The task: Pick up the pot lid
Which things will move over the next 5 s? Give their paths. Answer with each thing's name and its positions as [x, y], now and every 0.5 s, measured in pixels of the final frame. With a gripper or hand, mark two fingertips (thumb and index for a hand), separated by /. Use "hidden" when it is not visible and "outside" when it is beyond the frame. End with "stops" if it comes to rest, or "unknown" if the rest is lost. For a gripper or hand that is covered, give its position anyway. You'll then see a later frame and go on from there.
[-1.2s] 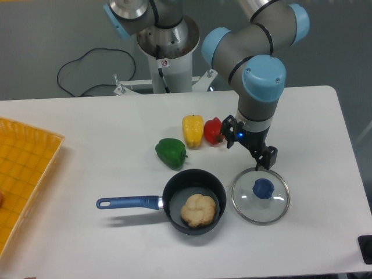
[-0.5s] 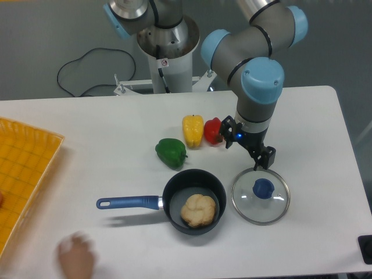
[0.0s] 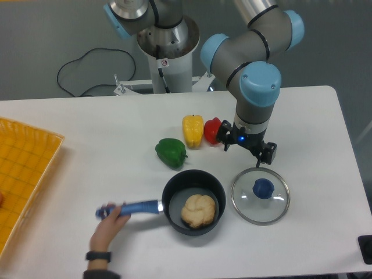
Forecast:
dark saucepan with blue handle: [184, 203] [157, 201] stops
beige bread roll: [198, 211] [174, 199] stops
human hand: [128, 216]/[115, 206] [105, 257]/[88, 258] outside outside outside outside outside outside outside outside outside
gripper: [257, 164]/[228, 150] [261, 169]/[231, 157] [268, 182]/[238, 170] [278, 185]/[249, 172] [279, 190]/[250, 177] [280, 193]/[252, 178] [280, 196]/[252, 181] [278, 196]/[251, 181] [275, 196]/[251, 183] [272, 196]/[253, 185] [271, 192]/[257, 184]

